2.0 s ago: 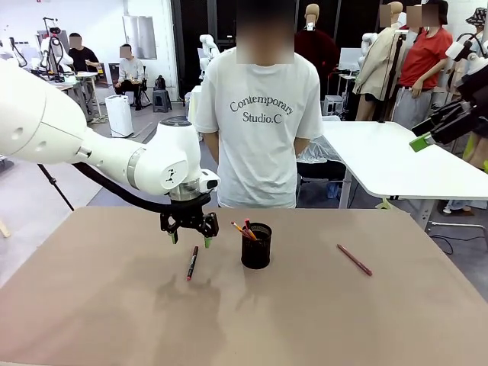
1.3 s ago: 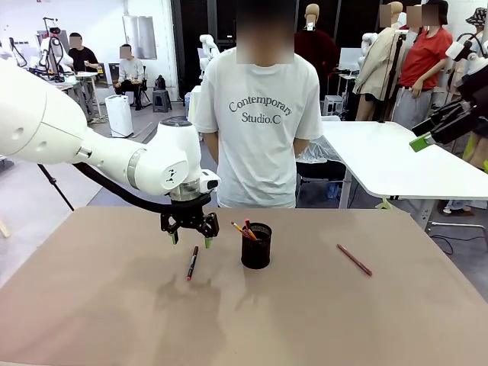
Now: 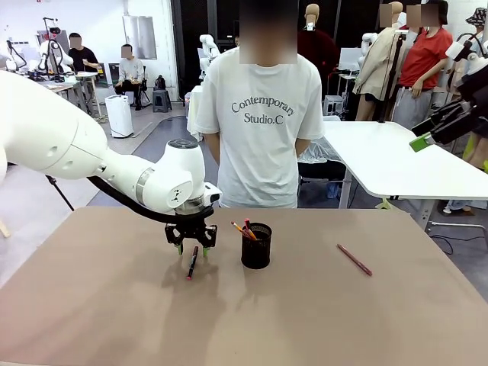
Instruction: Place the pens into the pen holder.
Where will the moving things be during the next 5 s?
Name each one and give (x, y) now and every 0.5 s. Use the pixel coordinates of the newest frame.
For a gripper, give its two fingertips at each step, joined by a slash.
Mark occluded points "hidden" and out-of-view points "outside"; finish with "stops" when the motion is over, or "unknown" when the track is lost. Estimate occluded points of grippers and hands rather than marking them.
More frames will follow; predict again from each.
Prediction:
black marker with pink ends: (192, 263) (194, 256) (196, 249) (197, 242) (204, 212) (209, 188) (209, 188) (209, 187) (212, 176) (226, 173) (247, 175)
robot's left gripper: (206, 256)/(182, 253) (199, 257)/(190, 256) (197, 256)/(193, 256) (205, 237)/(202, 237) (218, 196)/(216, 197) (215, 179)/(213, 180) (215, 179)/(213, 180) (215, 178)/(213, 179) (214, 174)/(212, 174) (234, 151)/(233, 150) (251, 166)/(250, 164)

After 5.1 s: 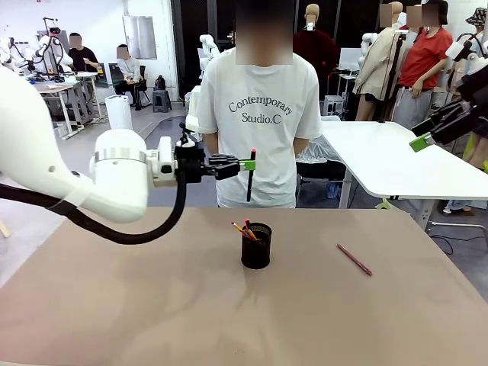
black marker with pink ends: (251, 175) (261, 176) (260, 183) (258, 204) (264, 204) (254, 241) stops
robot's left gripper: (256, 165)/(255, 164) (265, 166)/(264, 164) (265, 178)/(265, 176) (263, 195)/(263, 193) (268, 196)/(267, 194) (270, 201)/(269, 191) (266, 203)/(265, 186) (266, 204)/(265, 186) (262, 204)/(262, 186) (226, 193)/(232, 175) (191, 182)/(198, 164)

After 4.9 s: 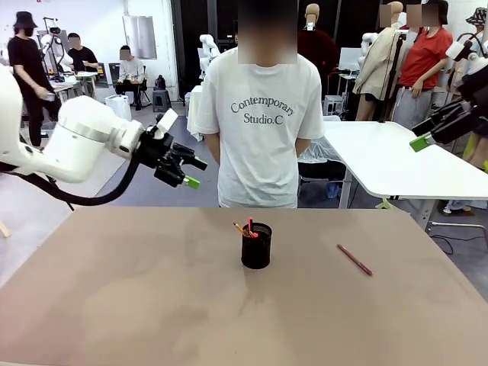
robot's left gripper: (197, 185)/(205, 167) (170, 176)/(175, 159) (160, 170)/(164, 154) stops
robot's right gripper: (415, 134)/(412, 147) (415, 134)/(412, 147) (415, 134)/(412, 147) (415, 134)/(412, 147) (415, 134)/(412, 147) (415, 134)/(412, 147) (415, 134)/(411, 147) (395, 153)/(383, 166) (389, 186)/(368, 200) (388, 214)/(364, 226) (389, 221)/(366, 232)

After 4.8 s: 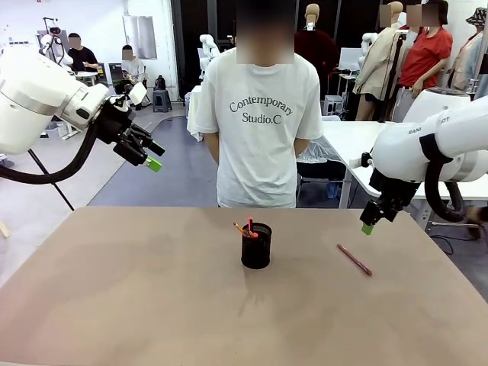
robot's right gripper: (389, 221)/(366, 232) (389, 221)/(365, 232) (389, 221)/(365, 232) (380, 227)/(358, 238) (368, 245)/(347, 254) (367, 253)/(345, 261) (362, 251)/(342, 260) (361, 248)/(340, 259) (359, 249)/(338, 259) (354, 251)/(341, 258) (348, 253)/(345, 254)

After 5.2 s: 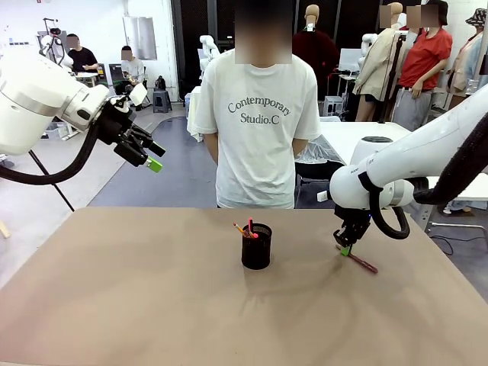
reddish-brown pen: (357, 259) (332, 244) (308, 213) (305, 191) (302, 174) (296, 178) (276, 189) (266, 199) (263, 200) (264, 202) (264, 206)
robot's right gripper: (348, 253)/(346, 254) (322, 244)/(320, 245) (298, 195)/(297, 195) (295, 162)/(295, 163) (295, 161)/(295, 161) (290, 166)/(290, 167) (270, 181)/(271, 183) (262, 190)/(263, 192) (261, 189)/(262, 190) (261, 190)/(262, 192) (261, 195)/(262, 197)

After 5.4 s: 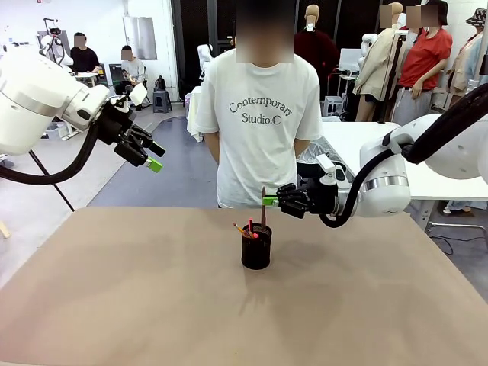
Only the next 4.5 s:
reddish-brown pen: (264, 209) (257, 245) stops
robot's right gripper: (261, 199)/(262, 201) (261, 198)/(263, 206) (263, 195)/(269, 212) (264, 196)/(270, 214) (264, 196)/(270, 214) (270, 200)/(280, 216) (287, 186)/(298, 202) (317, 169)/(328, 183) (344, 153)/(355, 166) (361, 149)/(371, 162)

